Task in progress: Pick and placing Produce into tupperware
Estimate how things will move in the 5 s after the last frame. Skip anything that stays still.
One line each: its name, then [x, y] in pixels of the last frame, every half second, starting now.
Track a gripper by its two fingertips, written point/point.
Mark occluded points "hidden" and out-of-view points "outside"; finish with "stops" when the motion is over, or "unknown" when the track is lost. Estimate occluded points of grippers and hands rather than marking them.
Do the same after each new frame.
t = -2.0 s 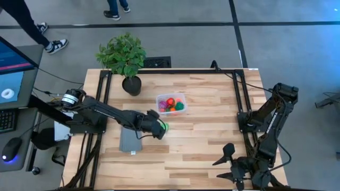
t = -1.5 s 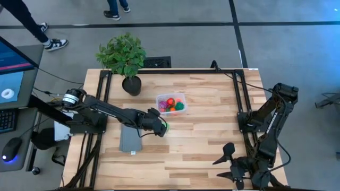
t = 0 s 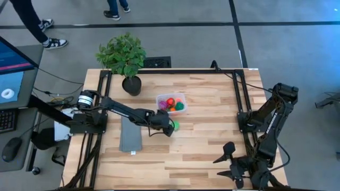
robot's left gripper: [165, 123]/[172, 129] [170, 122]/[177, 129] [165, 126]/[172, 133] [158, 131]/[163, 141] [148, 134]/[150, 145] [139, 137]/[143, 149] [133, 141]/[138, 153] stops
robot's right gripper: [217, 174]/[213, 162] [217, 174]/[213, 162] [216, 172]/[212, 160] [197, 150]/[197, 139] [184, 142]/[183, 133] [175, 134]/[173, 124] [177, 132]/[173, 124] [176, 128]/[170, 122] [180, 127]/[173, 121] [178, 128]/[170, 120] [177, 127]/[168, 121]

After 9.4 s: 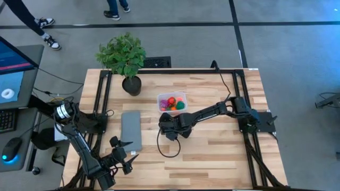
robot's left gripper: [133, 142]/[138, 154] [133, 142]/[138, 154] [133, 142]/[138, 154] [133, 143]/[138, 154] [134, 142]/[138, 154] [134, 142]/[138, 154] [134, 142]/[138, 153] [136, 134]/[141, 145] [134, 128]/[139, 139] stops
robot's right gripper: [176, 127]/[169, 122] [177, 125]/[170, 121] [175, 126]/[170, 120] [173, 128]/[168, 121] [174, 123]/[170, 115] [171, 111]/[169, 103] [166, 103]/[167, 94] [163, 102]/[167, 94] [165, 103]/[169, 96] stops

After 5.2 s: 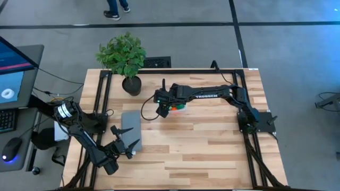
robot's left gripper: [134, 128]/[140, 139] [134, 128]/[140, 139] [134, 129]/[139, 139] [136, 129]/[142, 140] [136, 130]/[142, 141] [134, 118]/[141, 128] [138, 112]/[148, 121] [153, 121]/[159, 133] [170, 126]/[170, 139] [157, 106]/[159, 119] [143, 97]/[145, 110]
robot's right gripper: [163, 106]/[169, 97] [161, 107]/[166, 97] [158, 113]/[160, 102] [147, 123]/[147, 110] [163, 129]/[160, 114] [186, 128]/[183, 114] [186, 125]/[185, 111] [187, 122]/[186, 108] [188, 125]/[186, 111] [198, 124]/[195, 109] [207, 118]/[202, 105]

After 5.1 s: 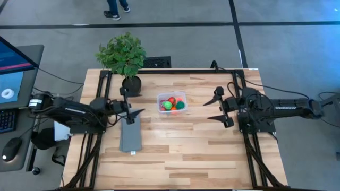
robot's left gripper: [142, 95]/[145, 108] [137, 92]/[141, 104] [134, 90]/[138, 102] [133, 89]/[137, 100] [132, 91]/[136, 102] [132, 94]/[136, 104] [124, 92]/[129, 103] [126, 94]/[131, 105] stops
robot's right gripper: [208, 118]/[204, 105] [208, 114]/[205, 101] [209, 114]/[207, 101] [207, 110]/[207, 97] [210, 110]/[209, 98] [208, 111]/[209, 99] [208, 111]/[208, 99] [208, 111]/[208, 99] [211, 115]/[211, 102] [215, 116]/[215, 103] [218, 118]/[217, 104]

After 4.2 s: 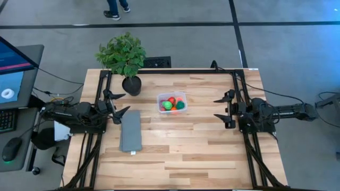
robot's left gripper: [126, 95]/[130, 106] [125, 95]/[130, 107] [124, 94]/[129, 105] [123, 91]/[129, 101] [121, 90]/[129, 99] [122, 91]/[129, 99] [121, 91]/[129, 99] [121, 91]/[129, 99] [122, 91]/[129, 99] [127, 96]/[132, 107] [133, 112]/[132, 125]

